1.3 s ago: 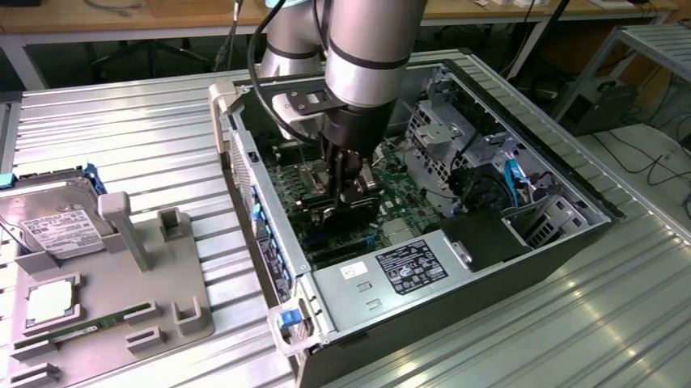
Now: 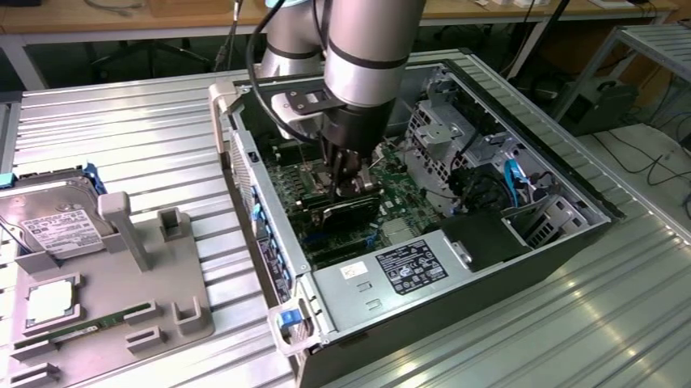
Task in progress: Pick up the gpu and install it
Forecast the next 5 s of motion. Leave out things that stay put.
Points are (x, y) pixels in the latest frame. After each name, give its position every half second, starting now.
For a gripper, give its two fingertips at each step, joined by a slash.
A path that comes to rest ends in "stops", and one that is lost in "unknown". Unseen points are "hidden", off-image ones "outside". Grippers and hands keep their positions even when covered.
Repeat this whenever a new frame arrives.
gripper: (337, 198)/(337, 198) (329, 200)/(329, 201) (321, 203)/(321, 204) (314, 205)/(315, 205) (313, 207)/(313, 207) (311, 210)/(311, 210) (309, 211)/(309, 211) stops

